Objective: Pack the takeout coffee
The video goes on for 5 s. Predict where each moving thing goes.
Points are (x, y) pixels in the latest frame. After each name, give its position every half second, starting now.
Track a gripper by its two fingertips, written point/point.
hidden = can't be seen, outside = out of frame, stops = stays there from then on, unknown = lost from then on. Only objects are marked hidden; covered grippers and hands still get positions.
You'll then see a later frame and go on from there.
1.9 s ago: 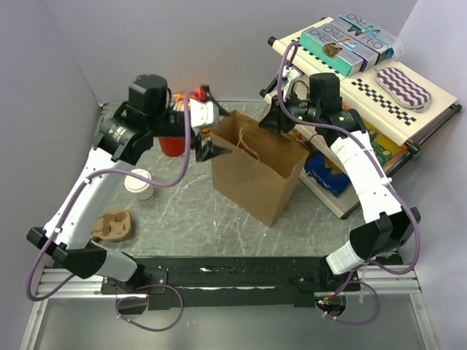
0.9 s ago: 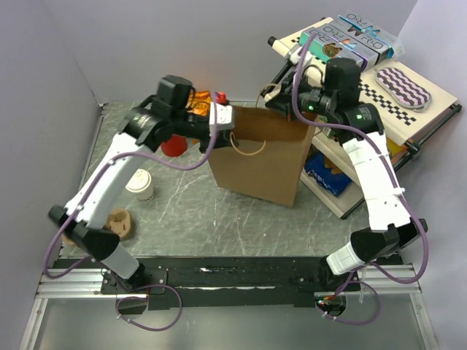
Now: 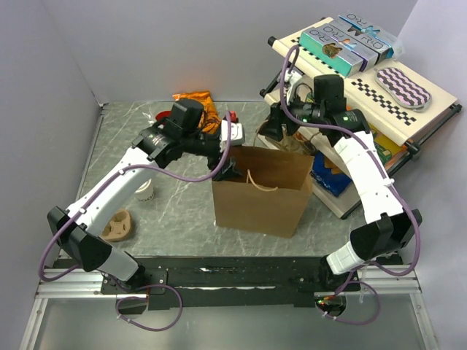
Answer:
brown paper bag: (262, 191) (262, 191) (262, 191) (261, 187) (258, 154) (255, 152) (248, 167) (245, 173) (244, 172) (242, 169) (238, 166)
robot's left gripper: (242, 147)/(243, 175) (244, 134)/(244, 166) (250, 164)/(246, 187) (247, 174)/(247, 174) (237, 153)/(237, 153) (237, 142)/(237, 142) (232, 136)/(235, 168) (188, 76)/(209, 109) (165, 74)/(189, 103) (159, 78)/(184, 106) (152, 86)/(179, 108)
robot's right gripper: (260, 131)/(271, 121) (266, 143)/(277, 126) (268, 158)/(274, 147) (266, 147)/(266, 147) (266, 108)/(266, 108) (251, 113)/(251, 113) (245, 148)/(253, 127) (246, 141)/(256, 117) (246, 140)/(254, 122) (249, 140)/(250, 138) (245, 137)/(245, 137)

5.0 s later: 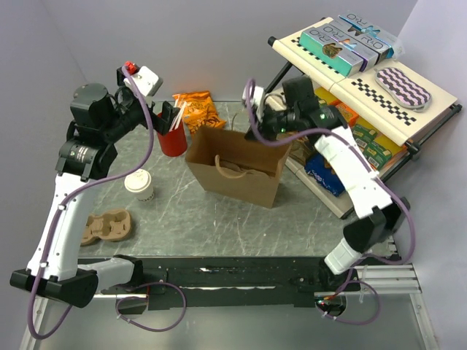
brown paper bag: (237, 166) (235, 191) (231, 191) (238, 161) (237, 159) (237, 172) stops
brown pulp cup carrier: (242, 179) (235, 200) (236, 203) (244, 164) (243, 160) (240, 164) (239, 166) stops
robot's left gripper: (152, 86)/(179, 108) (149, 88)/(177, 107) (151, 96)/(178, 114) (150, 96)/(177, 114) (150, 96)/(176, 114) (148, 130)/(171, 149) (132, 162)/(153, 175) (125, 169)/(148, 177) (125, 173)/(147, 181) (128, 175)/(148, 182) (129, 175)/(147, 182)
robot's right gripper: (245, 137)/(245, 137) (233, 161)/(233, 161) (235, 162)/(235, 162) (242, 127)/(242, 127) (240, 139)/(240, 139) (240, 156)/(240, 156) (238, 151)/(238, 151) stops

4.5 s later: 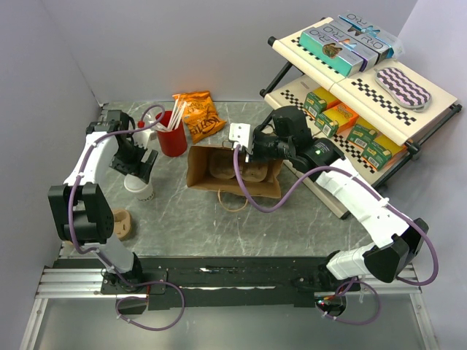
white lidded coffee cup: (140, 185) (143, 179) (146, 172) (164, 146) (202, 155) (215, 167) hidden hidden hidden hidden hidden
robot's left gripper: (128, 175)/(148, 182) (129, 175)/(147, 182) (131, 173)/(148, 181) (140, 133)/(155, 156) (185, 143)/(191, 169) (206, 154)/(210, 180) (210, 154)/(210, 180) (218, 159)/(215, 184) (223, 162)/(219, 186) (222, 157)/(220, 182) (226, 161)/(225, 184)

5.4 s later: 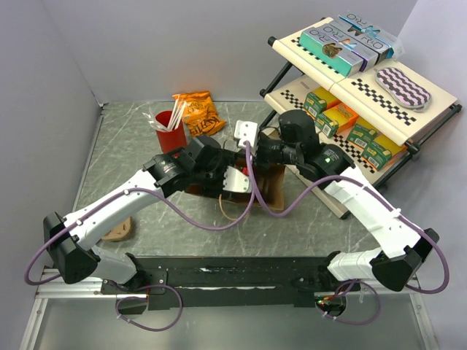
brown paper bag: (236, 180) (229, 187) (231, 187) (231, 186) (227, 183) (227, 183) (232, 179) (237, 177) (238, 176) (237, 173) (234, 169)
robot's left gripper: (225, 163)/(223, 187) (218, 172)/(212, 194) (213, 175)/(207, 197) (213, 170)/(208, 192) (213, 164)/(208, 185) (212, 163)/(208, 184) (214, 160)/(211, 180) (219, 157)/(216, 177) (220, 155)/(217, 176) (217, 154)/(213, 179) (214, 159)/(210, 185)
robot's right gripper: (237, 154)/(237, 154) (234, 162)/(234, 162) (233, 151)/(233, 151) (230, 154)/(230, 154) (229, 157)/(229, 157) (230, 162)/(230, 162) (234, 161)/(234, 161) (237, 161)/(237, 161) (239, 159)/(239, 159) (238, 156)/(238, 156) (236, 150)/(236, 150)

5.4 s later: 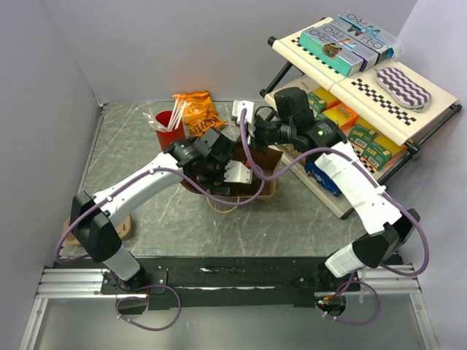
brown paper bag: (232, 170) (229, 170) (234, 167) (238, 163) stops
robot's left gripper: (214, 160)/(211, 186) (214, 163)/(212, 189) (225, 151)/(224, 180) (224, 141)/(227, 171) (177, 73)/(202, 99) (138, 84)/(163, 94) (145, 100)/(158, 103) (147, 105)/(156, 107) (146, 104)/(155, 106) (148, 106)/(153, 108) (151, 106)/(151, 106)
robot's right gripper: (235, 145)/(235, 145) (234, 143)/(234, 143) (235, 141)/(235, 141) (240, 132)/(240, 132) (239, 129)/(243, 119) (241, 118)/(252, 97) (253, 116)/(267, 92) stops

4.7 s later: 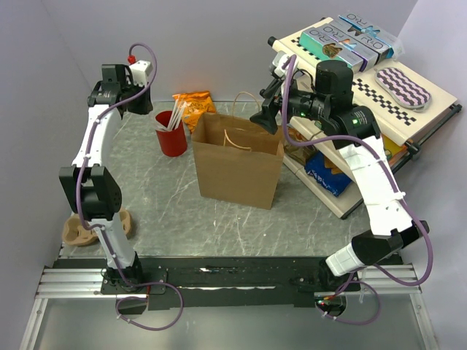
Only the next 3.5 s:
white wrapped straw: (159, 127) (157, 123) (156, 96) (177, 80) (198, 103) (229, 131) hidden hidden
robot's left gripper: (150, 108)/(153, 108) (150, 104)/(150, 104) (141, 80)/(141, 80) (151, 72)/(151, 72) (166, 91)/(166, 91) (209, 114)/(209, 114) (238, 107)/(244, 125) (162, 65)/(189, 86)
robot's right gripper: (251, 117)/(264, 95) (251, 117)/(264, 95) (248, 117)/(262, 96) (255, 103)/(272, 83) (266, 93)/(287, 76) (269, 93)/(290, 77) (271, 97)/(292, 81) (273, 109)/(296, 93)

